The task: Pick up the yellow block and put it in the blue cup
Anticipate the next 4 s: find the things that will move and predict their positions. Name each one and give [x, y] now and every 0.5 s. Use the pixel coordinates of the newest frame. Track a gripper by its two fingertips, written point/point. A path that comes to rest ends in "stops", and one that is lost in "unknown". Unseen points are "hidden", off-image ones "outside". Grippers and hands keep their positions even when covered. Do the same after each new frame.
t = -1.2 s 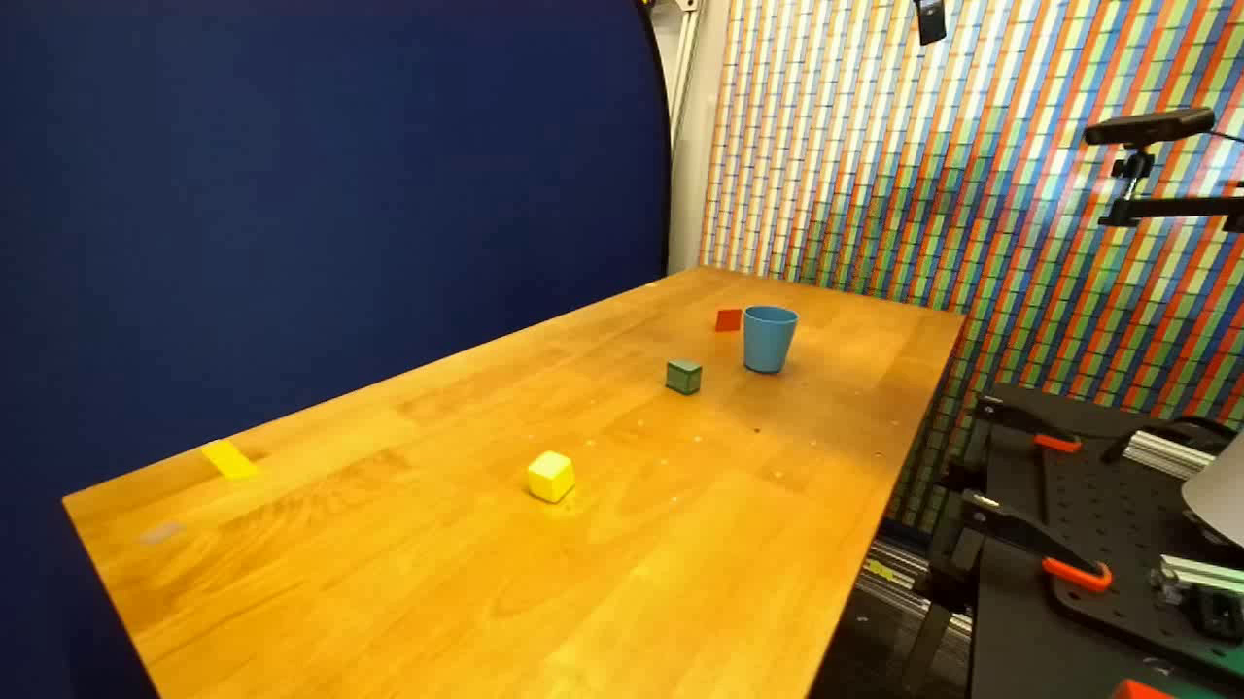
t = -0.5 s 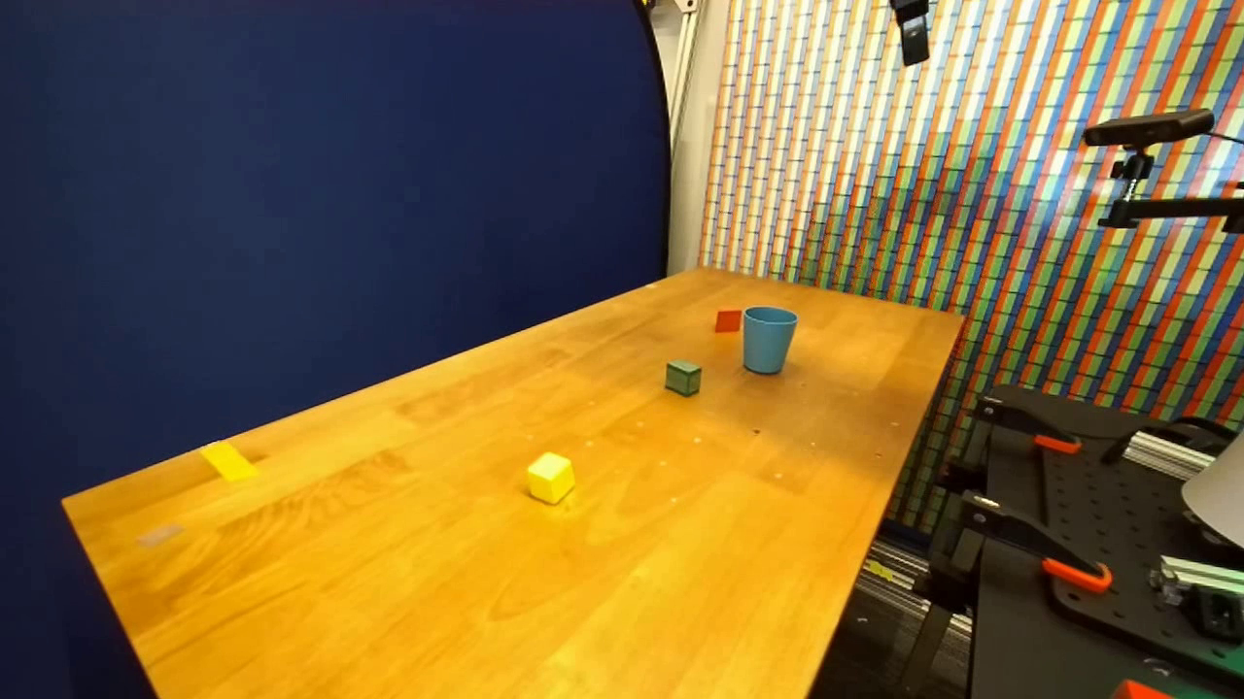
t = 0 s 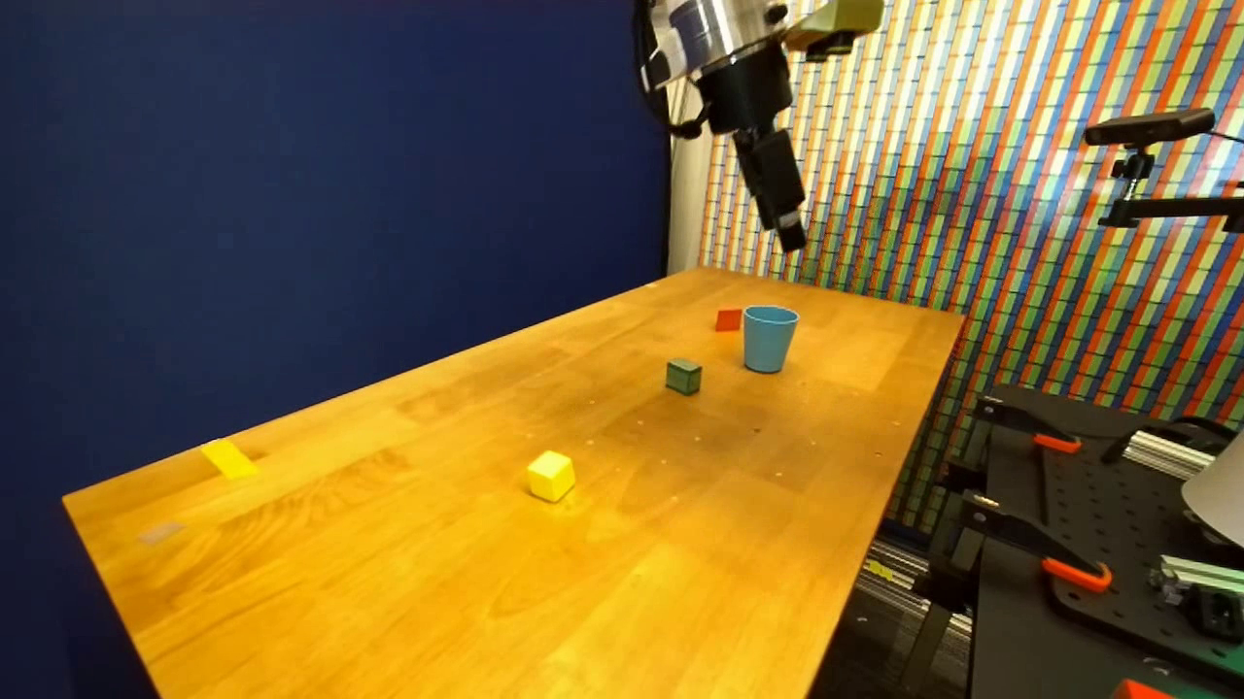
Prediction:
yellow block: [550, 476] [550, 476] [550, 476] [551, 476] [573, 421] [658, 325] [754, 243] [803, 252] [807, 278]
gripper: [774, 226]/[793, 247] [666, 381]/[690, 419] [587, 432]/[605, 473] [551, 457]/[565, 497] [571, 429]/[577, 451] [654, 299]/[650, 317] [764, 239]/[753, 253] [813, 253]/[801, 267] [811, 278]/[801, 293]

